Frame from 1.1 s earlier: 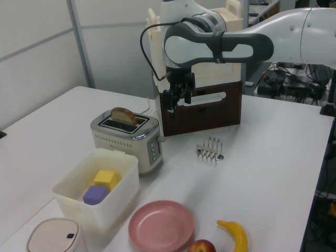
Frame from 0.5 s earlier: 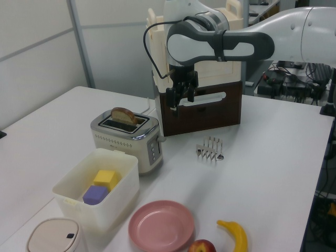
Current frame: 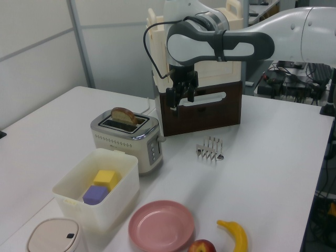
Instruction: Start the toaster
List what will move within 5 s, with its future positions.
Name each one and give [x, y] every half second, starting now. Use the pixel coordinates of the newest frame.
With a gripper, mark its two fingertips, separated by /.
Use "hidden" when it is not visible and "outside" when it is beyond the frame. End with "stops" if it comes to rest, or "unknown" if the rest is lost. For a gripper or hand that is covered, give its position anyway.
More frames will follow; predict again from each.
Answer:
toaster lever: [162, 139] [162, 139] [162, 139] [162, 139] [162, 139] [162, 139] [162, 139] [162, 139] [162, 140] [163, 146] [163, 151]
slice of bread: [124, 118] [124, 118] [124, 118] [124, 118] [124, 118] [124, 118] [124, 118] [124, 118] [124, 119] [126, 123] [127, 128]
gripper: [191, 102]/[176, 114] [190, 102]/[177, 115] [186, 111]/[182, 115] [184, 115]/[184, 116] [175, 117]/[175, 117] [172, 128]/[172, 128] [168, 134]/[168, 134] [163, 137]/[163, 137] [161, 139]/[161, 139] [161, 144]/[160, 144] [161, 150]/[161, 150]

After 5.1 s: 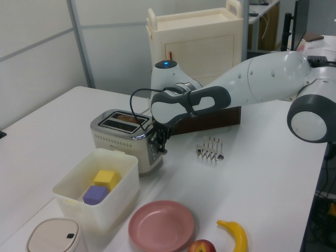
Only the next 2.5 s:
toaster lever: [163, 151] [163, 152] [162, 147] [161, 140] stops
slice of bread: [127, 129] [127, 130] [125, 125] [123, 119] stops
gripper: [161, 150]/[161, 150] [162, 151]/[161, 151] [161, 148]/[161, 149] [160, 127]/[160, 128] [168, 118]/[164, 121] [186, 106]/[172, 118]

